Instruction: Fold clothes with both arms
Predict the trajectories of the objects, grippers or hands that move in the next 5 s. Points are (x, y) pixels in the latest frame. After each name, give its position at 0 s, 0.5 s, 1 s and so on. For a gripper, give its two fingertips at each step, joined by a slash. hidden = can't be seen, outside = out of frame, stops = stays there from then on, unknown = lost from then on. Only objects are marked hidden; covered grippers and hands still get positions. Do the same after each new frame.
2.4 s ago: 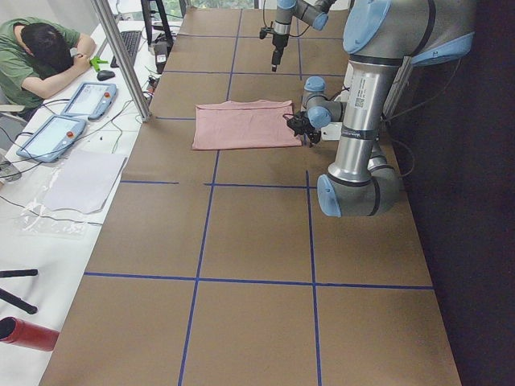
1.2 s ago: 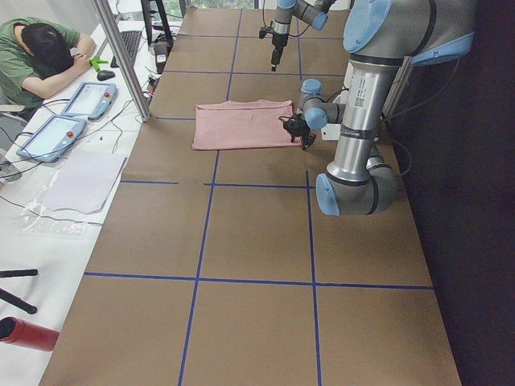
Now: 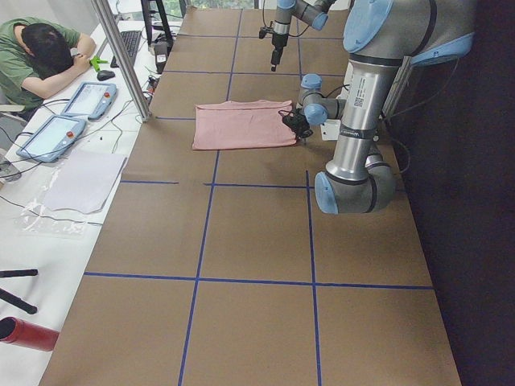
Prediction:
pink cloth: (245, 125) (244, 125) (244, 125) (244, 125) (244, 125) (244, 125) (244, 125) (244, 124) (249, 123) (261, 121) (258, 123)
robot's left gripper: (297, 141)/(297, 140) (294, 135)/(294, 134) (292, 134)/(292, 134) (292, 134)/(291, 134) (292, 135)/(291, 134) (292, 135)/(291, 134) (292, 135)/(291, 134) (292, 135)/(291, 135) (295, 132)/(294, 132) (312, 122)/(312, 122) (315, 116)/(315, 115)
robot's right gripper: (273, 72)/(277, 66) (271, 83)/(276, 77) (272, 99)/(279, 91) (274, 108)/(283, 99) (280, 110)/(288, 101) (282, 111)/(290, 102) (284, 110)/(287, 107) (284, 108)/(285, 107) (285, 106)/(285, 105) (301, 100)/(301, 100) (299, 97)/(299, 96)

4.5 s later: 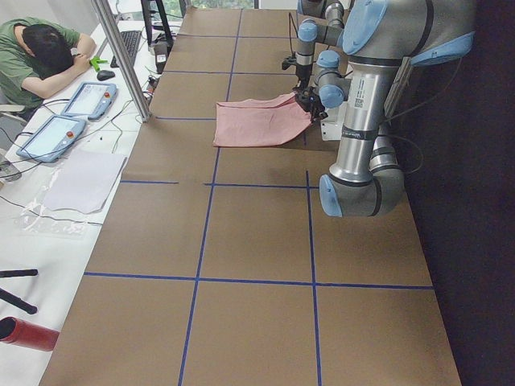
pink cloth: (261, 121) (258, 123) (255, 124) (250, 124) (246, 124) stops
robot's left gripper: (312, 123)/(311, 122) (316, 116)/(315, 115) (282, 116)/(282, 116) (265, 121)/(265, 120) (228, 133)/(224, 126) (219, 137)/(211, 121) (224, 133)/(216, 117) (231, 131)/(221, 115) (211, 138)/(205, 121) (183, 181)/(187, 161) (186, 241)/(204, 219)
robot's right gripper: (300, 100)/(301, 100) (299, 97)/(300, 96) (275, 96)/(275, 95) (260, 100)/(260, 99) (222, 102)/(224, 101) (202, 97)/(212, 92) (195, 87)/(205, 81) (192, 65)/(200, 59) (207, 35)/(212, 28) (230, 17)/(231, 10) (243, 10)/(243, 3)

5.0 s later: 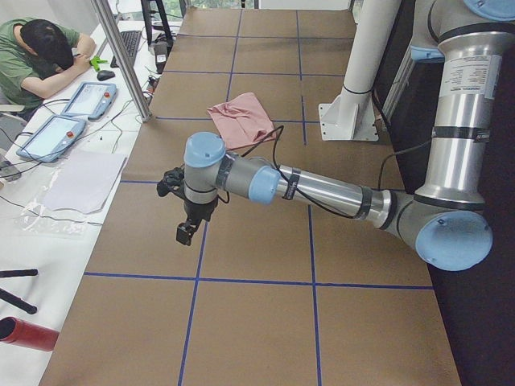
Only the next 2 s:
robot's left gripper: (187, 243)/(206, 222) (201, 280)/(218, 255) (203, 286)/(219, 261) (205, 288)/(220, 263) (209, 290)/(220, 263)
robot's right gripper: (244, 9)/(243, 3) (250, 9)/(250, 3) (259, 10)/(261, 3) stops

